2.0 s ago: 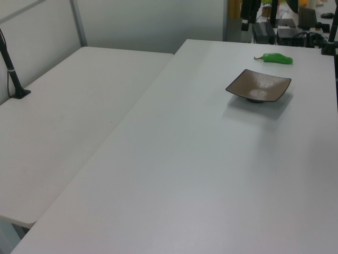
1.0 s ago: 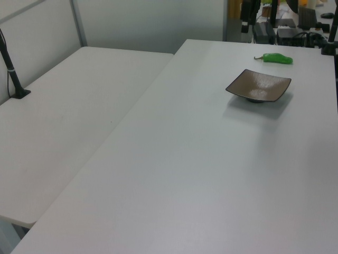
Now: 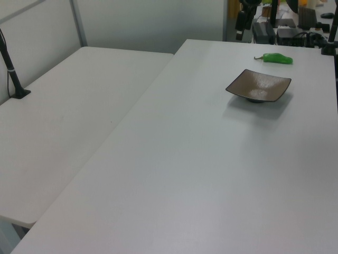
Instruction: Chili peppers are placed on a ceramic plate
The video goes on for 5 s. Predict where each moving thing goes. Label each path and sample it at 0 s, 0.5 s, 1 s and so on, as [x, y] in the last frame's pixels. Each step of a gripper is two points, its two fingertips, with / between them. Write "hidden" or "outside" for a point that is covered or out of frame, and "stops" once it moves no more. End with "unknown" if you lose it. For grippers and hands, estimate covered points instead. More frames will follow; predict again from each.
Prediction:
gripper: [247, 31]/[240, 41] [247, 30]/[238, 40] [247, 32]/[237, 43] [256, 33]/[245, 43] [266, 40]/[255, 50] [273, 44]/[265, 53] [279, 48]/[272, 57] [283, 50]/[276, 59] [284, 52]/[277, 61] [280, 54]/[273, 62] [277, 59]/[275, 62]

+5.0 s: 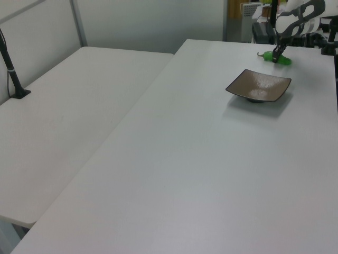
green chili pepper: [276, 58] [274, 55] [266, 51] [260, 51] [259, 56] [258, 67] [257, 83] stops
gripper: [277, 59]/[275, 62] [275, 56]/[272, 59] [267, 53]/[265, 55] [259, 53]/[256, 54] [261, 58]/[258, 59] [261, 66]/[258, 68] [264, 64]/[258, 69] [265, 54]/[258, 57] [265, 46]/[257, 52] [254, 53]/[246, 62] [252, 56]/[245, 65]

